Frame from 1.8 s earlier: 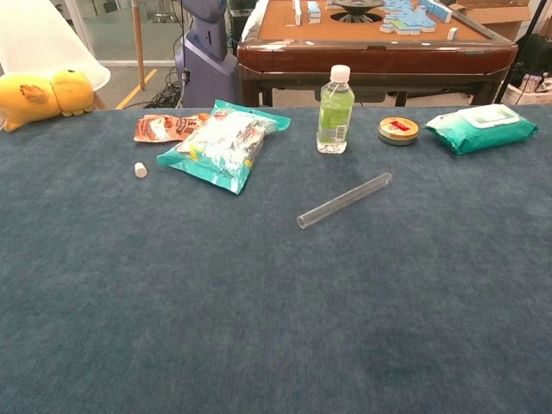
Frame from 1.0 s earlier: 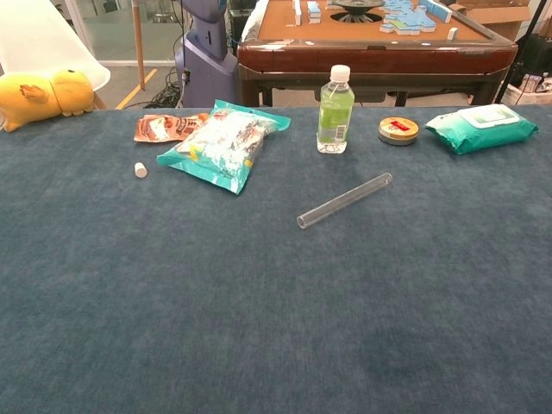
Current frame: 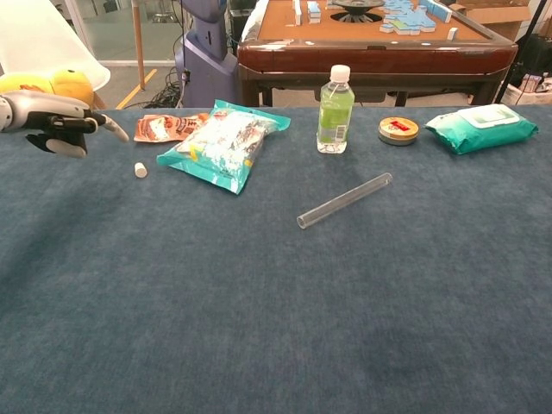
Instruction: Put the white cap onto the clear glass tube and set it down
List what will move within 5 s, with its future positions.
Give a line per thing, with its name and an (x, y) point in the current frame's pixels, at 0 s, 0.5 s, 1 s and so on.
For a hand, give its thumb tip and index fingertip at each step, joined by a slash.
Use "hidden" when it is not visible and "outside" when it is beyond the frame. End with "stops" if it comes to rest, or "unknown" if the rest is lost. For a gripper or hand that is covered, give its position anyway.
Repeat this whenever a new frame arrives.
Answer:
white cap: (141, 170) (141, 170) (143, 173) (143, 190) (142, 200) (141, 201) (141, 201) (138, 200) (125, 198) stops
left hand: (84, 155)/(127, 140) (100, 166)/(135, 155) (106, 176)/(139, 167) (83, 192)/(123, 191) (85, 203)/(129, 206) (111, 203)/(153, 204) (118, 201)/(159, 202) (109, 201)/(148, 202) (89, 194)/(130, 193) (81, 191)/(122, 190) (100, 184)/(127, 178)

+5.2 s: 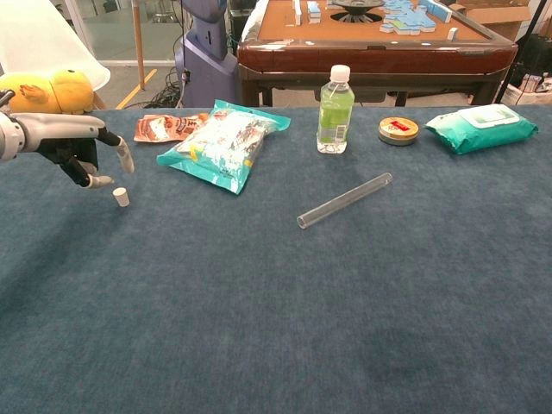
white cap: (122, 198) (122, 198) (122, 198) (122, 198) (122, 198) (122, 197) (122, 188) (119, 180) (101, 174) (91, 175) (87, 177)
left hand: (112, 180)/(130, 171) (123, 189)/(138, 177) (119, 199)/(129, 184) (118, 204)/(126, 189) (121, 201)/(127, 191) (122, 199)/(128, 191) (122, 191)/(126, 183) (117, 183)/(123, 174) (99, 177)/(106, 168) (90, 178)/(97, 169) (86, 180)/(93, 171)
right hand: outside outside outside outside outside outside outside (536, 173)/(535, 153) (431, 181)/(425, 164) (379, 191)/(371, 174) (353, 202)/(347, 186)

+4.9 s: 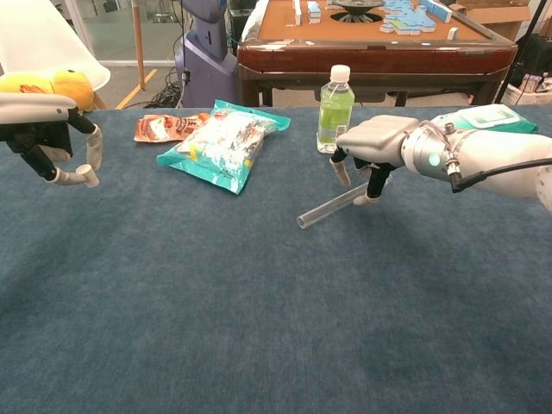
white cap: (88, 176) (85, 181) (83, 185) (81, 169) (71, 103) (70, 60) (90, 61) (113, 70) (128, 85) (136, 93) (138, 96)
clear glass tube: (345, 201) (344, 200) (343, 197) (329, 185) (303, 148) (264, 139) (236, 135) (213, 136) (206, 145) (201, 150) (199, 152)
left hand: (86, 179)/(93, 170) (83, 183)/(90, 175) (81, 188)/(88, 179) (79, 172)/(86, 163) (68, 105)/(74, 95) (66, 63)/(72, 53) (86, 64)/(93, 53) (108, 73)/(115, 63) (123, 88)/(131, 78) (131, 96)/(139, 85) (134, 99)/(142, 88)
right hand: (354, 202)/(348, 185) (348, 204)/(343, 190) (344, 203)/(341, 193) (330, 192)/(328, 183) (303, 157)/(302, 150) (264, 149)/(267, 142) (237, 145)/(240, 139) (215, 147)/(218, 140) (207, 155)/(211, 148) (201, 159)/(206, 152) (199, 161)/(203, 155)

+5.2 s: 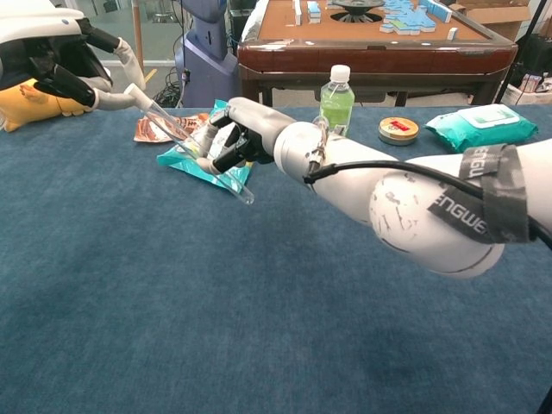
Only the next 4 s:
white cap: (139, 97) (142, 100) (141, 104) (155, 126) (212, 168) (234, 203) (237, 222) (240, 232) (240, 232)
clear glass tube: (198, 153) (194, 153) (196, 153) (225, 155) (280, 176) (299, 201) (303, 216) (305, 224) (305, 224)
left hand: (135, 100)/(142, 90) (139, 104)/(147, 94) (139, 106)/(149, 86) (121, 107)/(144, 47) (98, 110)/(118, 50) (96, 123)/(116, 62) (97, 129)/(116, 68) (96, 128)/(115, 66) (25, 130)/(43, 93)
right hand: (198, 161)/(202, 155) (193, 160)/(197, 154) (193, 160)/(198, 153) (221, 162)/(225, 154) (276, 182)/(276, 172) (295, 209)/(294, 198) (297, 221)/(295, 205) (299, 224)/(290, 191) (398, 134)/(399, 118)

